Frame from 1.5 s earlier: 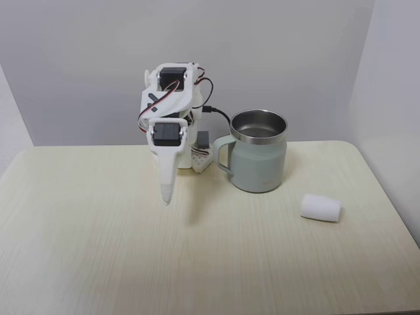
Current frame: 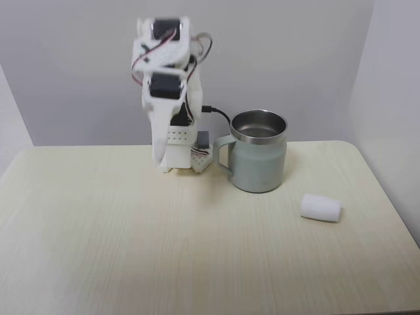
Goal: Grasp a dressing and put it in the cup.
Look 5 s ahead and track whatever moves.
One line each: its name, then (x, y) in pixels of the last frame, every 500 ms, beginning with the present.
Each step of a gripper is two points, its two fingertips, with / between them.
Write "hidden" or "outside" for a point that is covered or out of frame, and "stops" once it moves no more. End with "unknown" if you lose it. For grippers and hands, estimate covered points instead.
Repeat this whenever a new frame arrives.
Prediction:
white gauze roll: (321, 208) (321, 208) (321, 208) (321, 208) (321, 208) (321, 209) (322, 207) (328, 185) (335, 163) (310, 123) (291, 96)
white robot gripper: (157, 163)/(157, 166) (195, 122)/(201, 120) (268, 134)/(285, 129) (298, 163)/(319, 151) (301, 193)/(319, 180) (307, 208)/(323, 193) (308, 216)/(321, 199) (316, 195)/(328, 180) (325, 175)/(336, 160) (303, 137)/(314, 121) (280, 112)/(293, 94)

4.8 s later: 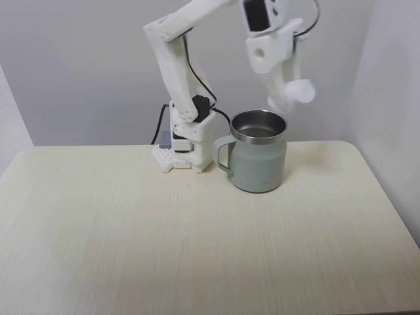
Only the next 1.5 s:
white robot gripper: (285, 112)/(297, 94) (274, 110)/(287, 94) (263, 109)/(276, 94) (256, 108)/(270, 94)

